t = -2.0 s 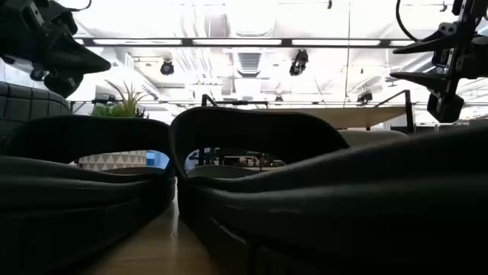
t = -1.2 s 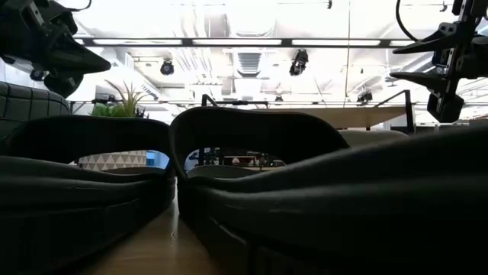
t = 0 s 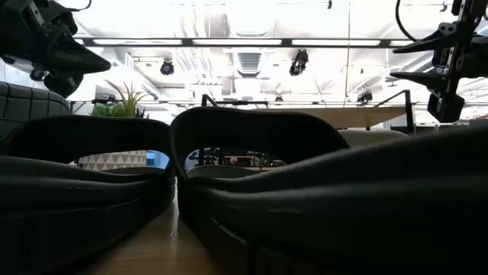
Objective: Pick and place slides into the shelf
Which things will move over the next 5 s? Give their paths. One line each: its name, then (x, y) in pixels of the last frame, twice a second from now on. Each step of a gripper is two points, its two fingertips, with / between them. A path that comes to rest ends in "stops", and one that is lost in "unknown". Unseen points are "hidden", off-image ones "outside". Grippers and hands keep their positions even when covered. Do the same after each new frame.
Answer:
robot's left gripper: (109, 73)/(109, 73) (109, 73)/(109, 73) (109, 73)/(109, 73) (109, 73)/(109, 73) (109, 73)/(109, 73) (118, 52)/(118, 52) (123, 37)/(123, 37) (124, 24)/(124, 24) (126, 10)/(126, 10) (139, 32)/(139, 32) (140, 57)/(140, 56)
robot's right gripper: (392, 54)/(390, 73) outside/(392, 8) outside outside outside/(347, 22) outside/(335, 14) outside/(360, 24) (338, 14)/(368, 33) (328, 9)/(355, 31) (424, 21)/(482, 33) (422, 67)/(480, 78)

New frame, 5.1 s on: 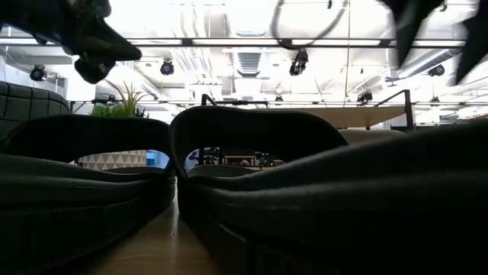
robot's left gripper: (137, 54)/(137, 53) outside outside outside (95, 8)/(95, 8) (96, 11)/(96, 11) (94, 8)/(94, 8) (103, 1)/(103, 1) (105, 1)/(105, 1) outside (125, 20)/(125, 20)
robot's right gripper: (393, 70)/(442, 85) outside/(264, 31) outside/(277, 28) (344, 41)/(385, 58) (460, 61)/outside (479, 93)/outside outside outside outside outside outside

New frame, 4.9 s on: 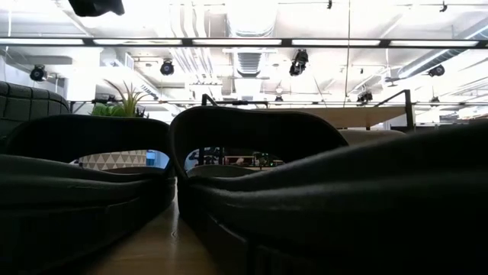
robot's left gripper: (125, 16)/(125, 16) (128, 22)/(128, 22) (122, 15)/(122, 15) (121, 14)/(120, 14) (123, 11)/(122, 11) (122, 11)/(122, 11) (97, 51)/(97, 51) (95, 57)/(95, 57) (105, 52)/(105, 52) (105, 51)/(105, 51) (95, 52)/(95, 52)
robot's right gripper: outside outside outside outside outside outside (447, 23)/(484, 21) (409, 37)/(443, 39) (457, 22)/outside outside (471, 173)/outside

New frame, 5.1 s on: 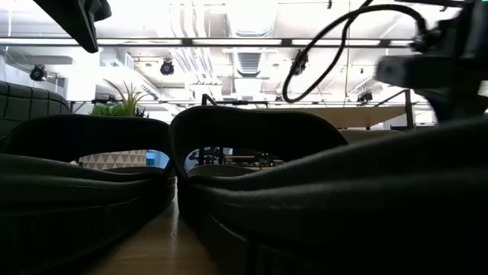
white slide sandal: hidden hidden hidden (431, 105) (405, 65) (372, 31) (359, 52) (360, 76) (364, 92) (369, 96) (372, 96)
robot's left gripper: (95, 52)/(95, 52) (92, 52)/(92, 52) (91, 55)/(90, 55) (91, 55)/(91, 55) (98, 50)/(98, 50) (103, 48)/(103, 48) (109, 50)/(109, 50) (95, 54)/(95, 54) (90, 58)/(90, 58) (91, 66)/(91, 66) (92, 67)/(92, 67)
robot's right gripper: (443, 164)/(486, 165) (408, 163)/(438, 163) (413, 164)/(416, 164) (392, 130)/(392, 130) (356, 18)/(356, 18) (326, 14)/(326, 14) (330, 53)/(330, 53) (327, 78)/(327, 78) (336, 92)/(336, 92) (341, 100)/(341, 100) (340, 100)/(344, 99)

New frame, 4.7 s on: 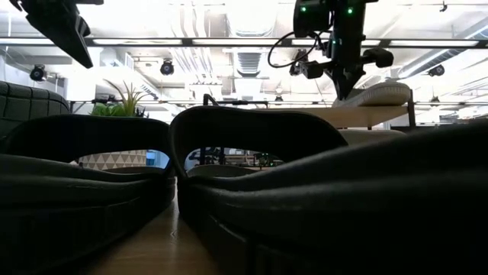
robot's right gripper: (341, 99)/(342, 99) (338, 102)/(347, 100) (339, 93)/(358, 91) (341, 53)/(362, 61) (347, 55)/(379, 68) (305, 97)/(349, 119) (322, 135)/(369, 155) (305, 132)/(340, 148) (331, 146)/(355, 154) (353, 160)/(355, 161) (356, 160)/(356, 160)

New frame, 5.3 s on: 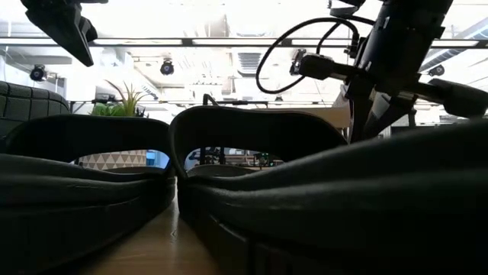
white slide sandal: hidden (361, 147) (370, 142) (380, 137) (392, 132) hidden hidden hidden hidden hidden hidden
robot's right gripper: (352, 148)/(352, 148) (347, 136)/(347, 136) (359, 134)/(359, 134) (366, 107)/(366, 107) (362, 96)/(362, 96) (370, 146)/(370, 146) (359, 144)/(392, 153) (335, 131)/(359, 134) (339, 146)/(348, 142) (320, 87)/(356, 105) (329, 110)/(370, 127)

